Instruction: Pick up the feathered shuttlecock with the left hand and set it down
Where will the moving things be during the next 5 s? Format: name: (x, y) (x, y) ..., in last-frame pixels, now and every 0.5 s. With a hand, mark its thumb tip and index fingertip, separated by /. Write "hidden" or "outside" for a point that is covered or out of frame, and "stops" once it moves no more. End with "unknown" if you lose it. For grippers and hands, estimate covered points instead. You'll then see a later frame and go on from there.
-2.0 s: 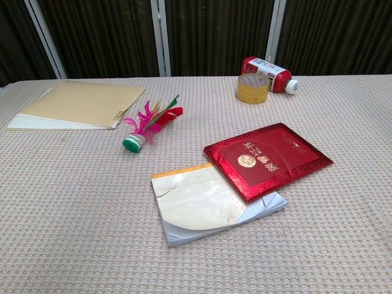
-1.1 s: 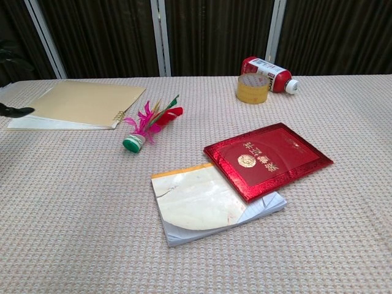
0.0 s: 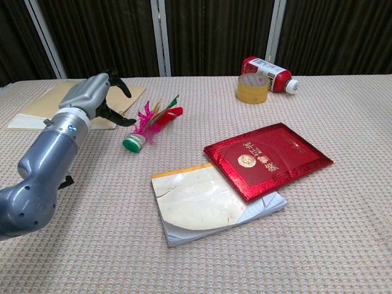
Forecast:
colorful feathered shuttlecock: (151, 124) (163, 124) (159, 127) (157, 122) (160, 123) (156, 122) (106, 129) (86, 132) (88, 131) (114, 134) (157, 131)
left robot hand: (136, 121)/(130, 97) (162, 134)/(156, 109) (156, 135)/(146, 115) (167, 142)/(152, 114) (162, 135)/(152, 118) (165, 134)/(153, 115) (126, 144)/(117, 126) (104, 146)/(98, 125) (105, 146)/(103, 110) (136, 141)/(139, 93) (190, 130)/(193, 76)

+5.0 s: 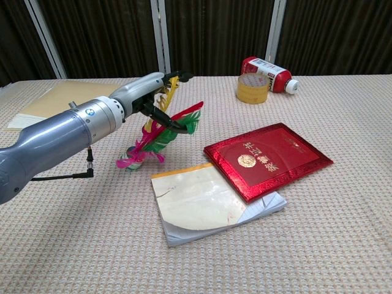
colorful feathered shuttlecock: (157, 131) (194, 125) (195, 123) (195, 123) (195, 123) (197, 122) (194, 121) (171, 118) (115, 117) (70, 134) (46, 148)
left robot hand: (190, 130)/(193, 76) (179, 132)/(189, 70) (156, 106)/(166, 61) (143, 153)/(152, 98) (178, 148)/(173, 107) (222, 137)/(217, 105) (213, 119)/(205, 103) (192, 115)/(185, 98) (136, 118)/(129, 100) (92, 137)/(86, 120) (68, 152)/(62, 136)

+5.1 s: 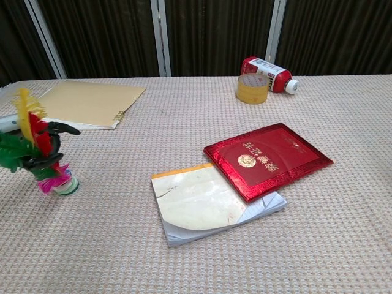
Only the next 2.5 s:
colorful feathered shuttlecock: (41, 151) (78, 144) (118, 153) (127, 158) stops
left robot hand: (63, 155)/(58, 140) (101, 145)/(97, 129) (149, 137)/(156, 84) (139, 135)/(149, 77) (12, 174)/(1, 110) (9, 242)/(58, 168)

